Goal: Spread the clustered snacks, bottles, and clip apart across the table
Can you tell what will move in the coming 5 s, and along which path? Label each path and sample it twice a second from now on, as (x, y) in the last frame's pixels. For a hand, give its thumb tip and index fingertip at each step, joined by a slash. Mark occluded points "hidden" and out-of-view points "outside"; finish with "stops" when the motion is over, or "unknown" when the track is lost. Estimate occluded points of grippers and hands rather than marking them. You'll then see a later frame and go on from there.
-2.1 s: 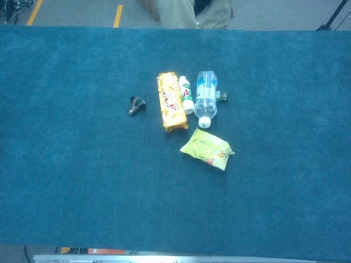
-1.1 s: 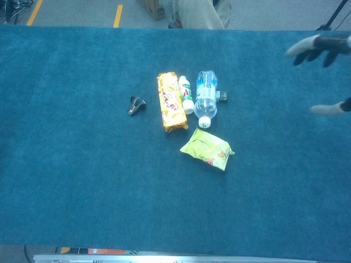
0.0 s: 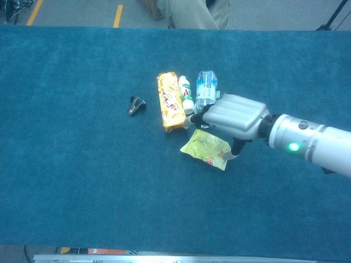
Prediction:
light green snack bag: (208, 149) (208, 150) (207, 150) (212, 154) (221, 160) (217, 182) (211, 184) stops
right robot hand: (223, 157)/(185, 125) (223, 162)/(183, 130) (225, 163)/(183, 131) (224, 168)/(193, 140) (220, 174)/(208, 153) (224, 197)/(205, 178) (224, 175)/(175, 135) (226, 125)/(186, 78) (205, 113)/(160, 73) (189, 116)/(147, 84) (191, 118)/(148, 91)

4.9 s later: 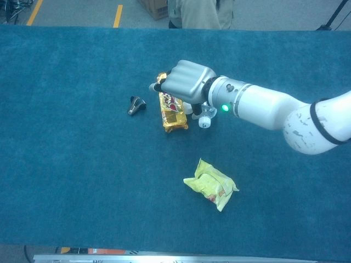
gold biscuit packet: (172, 102) (169, 102) (168, 102) (166, 100) (153, 108) (146, 157) (166, 177) (175, 178) (177, 191) stops
right robot hand: (192, 117)/(150, 89) (183, 122)/(140, 98) (180, 125)/(145, 106) (175, 122)/(149, 105) (164, 131)/(137, 113) (163, 179)/(129, 165) (188, 197)/(148, 185) (197, 189)/(138, 170) (196, 167)/(135, 135) (226, 116)/(212, 94) (241, 96)/(236, 78)

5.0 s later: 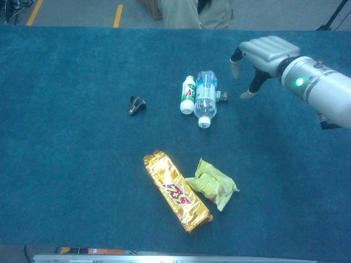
white bottle with green label: (188, 95) (188, 95) (188, 95) (188, 95) (188, 95) (184, 95) (184, 95) (183, 95) (181, 95) (178, 95) (178, 95)
clear water bottle: (206, 98) (206, 98) (206, 98) (206, 98) (206, 98) (202, 98) stops
tiny square bottle with pale green cap: (222, 96) (222, 96) (222, 96) (222, 96) (222, 96) (218, 95) (218, 94) (218, 93) (215, 87) (198, 76) (156, 70)
right robot hand: (241, 96)/(236, 78) (247, 95)/(243, 79) (239, 98)/(238, 83) (227, 104)/(229, 88) (224, 100)/(225, 89) (220, 101)/(222, 88) (218, 102)/(220, 88) (216, 100)/(218, 87) (213, 94)/(215, 82) (197, 83)/(200, 71) (156, 77)/(159, 65)

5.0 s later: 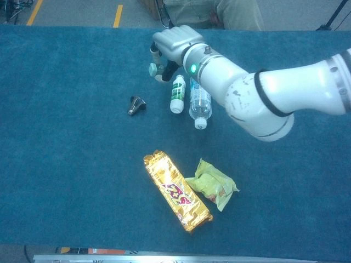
tiny square bottle with pale green cap: (156, 70) (145, 90) (163, 104) stops
left robot hand: outside outside outside outside (51, 102)/(71, 63) (87, 107)/(103, 70) (114, 112)/(130, 84) (127, 114)/(139, 90) (132, 115)/(142, 96) (132, 115)/(139, 98) (123, 111)/(128, 97)
right robot hand: (156, 77)/(159, 65) (142, 81)/(132, 51) (162, 65)/(150, 28) (243, 58)/(238, 3) (306, 64)/(305, 1) (336, 76)/(338, 10) (343, 83)/(345, 8) outside outside outside outside

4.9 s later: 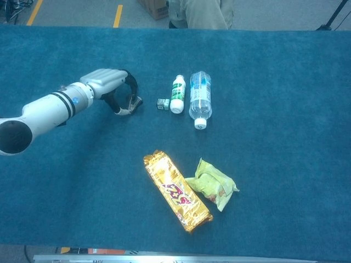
black and metal clip: (134, 104) (127, 103) (127, 103) (127, 103) (125, 105) (116, 107) (116, 106) (116, 106) (115, 104) (107, 100) (90, 90)
left robot hand: (129, 112)/(134, 98) (100, 108)/(104, 96) (112, 109)/(126, 87) (120, 113)/(138, 90) (115, 118)/(133, 97) (99, 118)/(116, 99) (106, 113)/(119, 96) (108, 111)/(117, 96) (108, 110)/(115, 97) (101, 105)/(107, 93) (87, 95)/(95, 80)

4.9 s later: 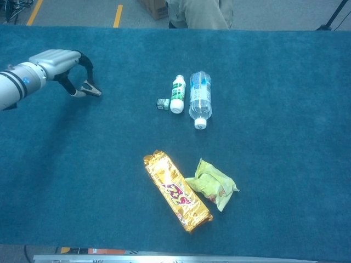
white bottle with green label: (178, 95) (178, 95) (178, 95) (178, 95) (178, 95) (178, 95) (178, 95) (178, 95) (178, 95) (180, 95) (186, 94)
left robot hand: (85, 94)/(91, 83) (97, 97)/(111, 68) (124, 102)/(134, 80) (141, 106)/(151, 88) (143, 103)/(155, 79) (126, 91)/(137, 61) (103, 83)/(114, 50) (88, 84)/(99, 50) (82, 84)/(92, 49) (77, 85)/(88, 50) (77, 86)/(87, 52)
right robot hand: outside outside outside outside outside (328, 103)/(295, 41) (268, 98)/(222, 55) (228, 102)/(180, 76) (219, 112)/(170, 94) (213, 114)/(173, 97) (211, 115)/(177, 98)

